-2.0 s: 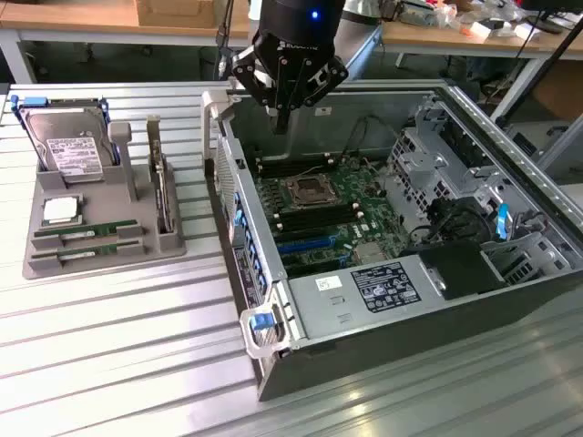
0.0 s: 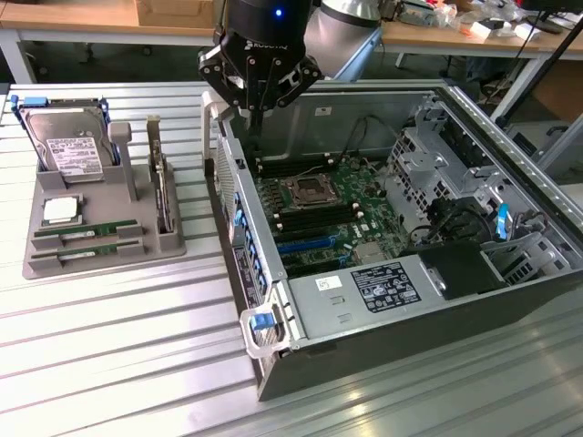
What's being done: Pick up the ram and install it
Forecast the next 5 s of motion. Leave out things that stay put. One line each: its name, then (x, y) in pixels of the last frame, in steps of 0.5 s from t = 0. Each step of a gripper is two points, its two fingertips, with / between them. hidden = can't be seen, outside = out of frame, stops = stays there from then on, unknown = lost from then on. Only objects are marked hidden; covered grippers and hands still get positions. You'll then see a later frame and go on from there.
gripper: (257, 132)/(257, 132) (254, 132)/(253, 132) (250, 132)/(250, 132) (245, 132)/(245, 132) (241, 133)/(241, 133) (238, 133)/(238, 133) (235, 133)/(234, 133) (230, 133)/(230, 133) (226, 134)/(226, 134) (222, 134)/(222, 134) (219, 134)/(218, 134)

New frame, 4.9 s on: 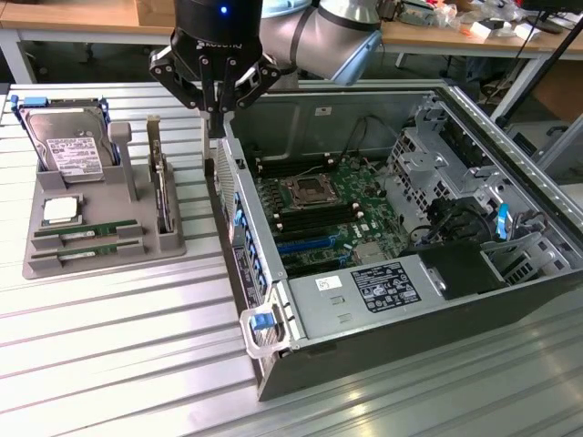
gripper: (219, 134)/(219, 134) (216, 134)/(215, 134) (212, 135)/(211, 135) (207, 135)/(207, 135) (203, 135)/(202, 135) (200, 135)/(199, 135) (197, 136)/(196, 136) (194, 136)/(194, 136) (191, 136)/(190, 136) (187, 136)/(187, 136) (184, 136)/(184, 136)

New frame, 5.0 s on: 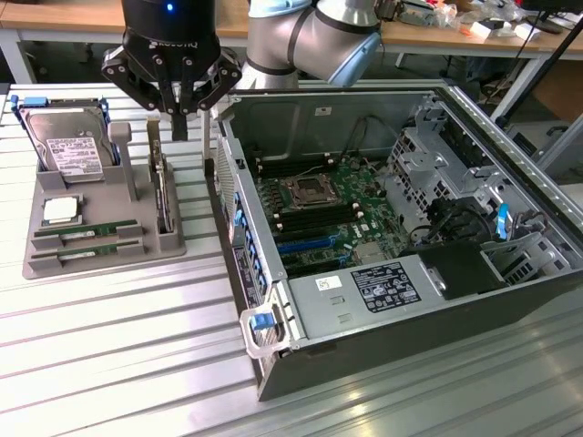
gripper: (184, 136)/(184, 136) (180, 137)/(179, 137) (176, 137)/(175, 137) (172, 137)/(171, 137) (169, 137)/(169, 137) (166, 138)/(166, 138) (162, 138)/(162, 138) (159, 138)/(158, 138) (156, 138)/(156, 138) (153, 138)/(153, 138) (149, 139)/(148, 139)

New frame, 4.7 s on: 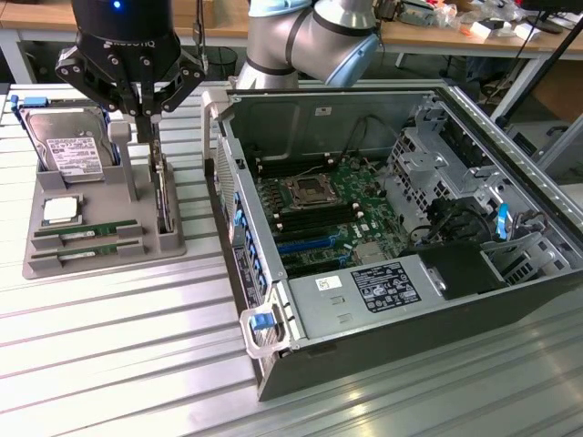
gripper: (152, 138)/(151, 138) (147, 139)/(146, 139) (143, 139)/(142, 139) (140, 139)/(140, 139) (136, 139)/(136, 139) (130, 140)/(129, 140) (124, 140)/(123, 140) stops

